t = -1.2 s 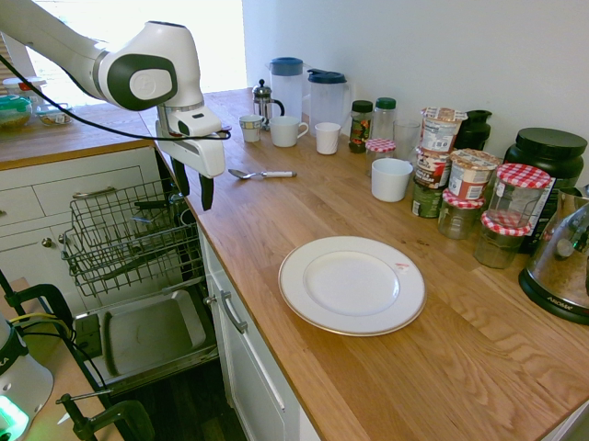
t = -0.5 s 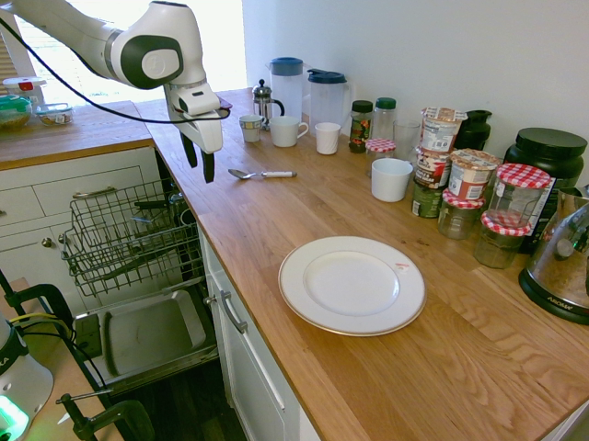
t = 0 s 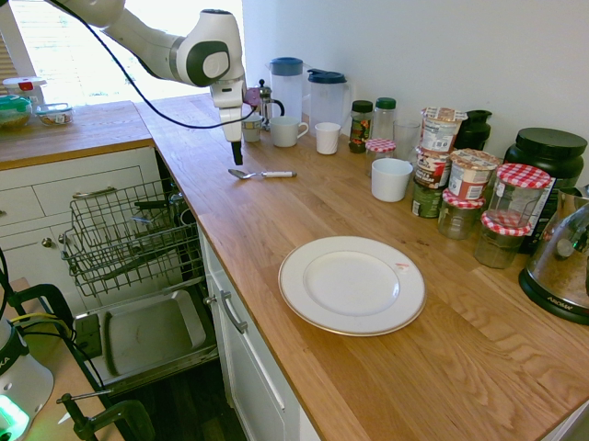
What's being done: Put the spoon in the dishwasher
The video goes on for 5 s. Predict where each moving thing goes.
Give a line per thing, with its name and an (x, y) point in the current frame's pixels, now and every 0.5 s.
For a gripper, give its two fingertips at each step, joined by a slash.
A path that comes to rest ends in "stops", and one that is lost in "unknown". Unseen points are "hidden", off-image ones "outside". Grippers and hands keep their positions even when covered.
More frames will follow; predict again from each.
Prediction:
metal spoon with white handle: (261, 174) (261, 174) (261, 174) (261, 174) (261, 174) (261, 174) (261, 174) (254, 168) (248, 162) (220, 150) (165, 161)
gripper: (237, 163)/(236, 148) (247, 165)/(251, 152) (252, 166)/(259, 153) (260, 174)/(267, 162) (261, 178)/(268, 167) (260, 179)/(268, 167) (262, 178)/(268, 169) (266, 176)/(269, 172) (264, 174)/(264, 173) (225, 145)/(225, 144) (159, 158)/(160, 158)

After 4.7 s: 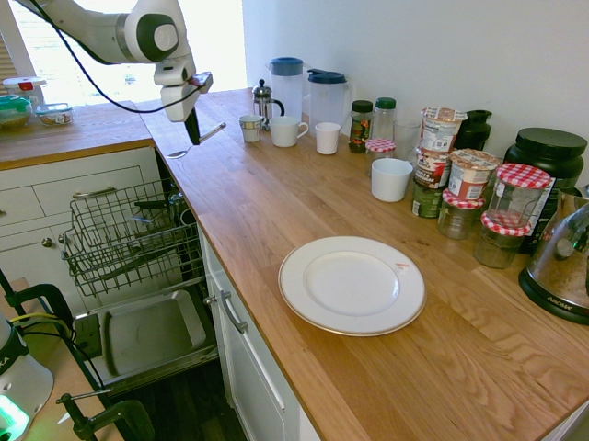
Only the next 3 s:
metal spoon with white handle: (196, 141) (137, 178) (131, 211) (137, 238) (141, 254) stops
gripper: (195, 143)/(195, 142) (139, 174)/(139, 174) (133, 214)/(133, 214) (136, 237)/(137, 236) (143, 245)/(143, 245) (144, 246)/(144, 245) (143, 241)/(143, 237)

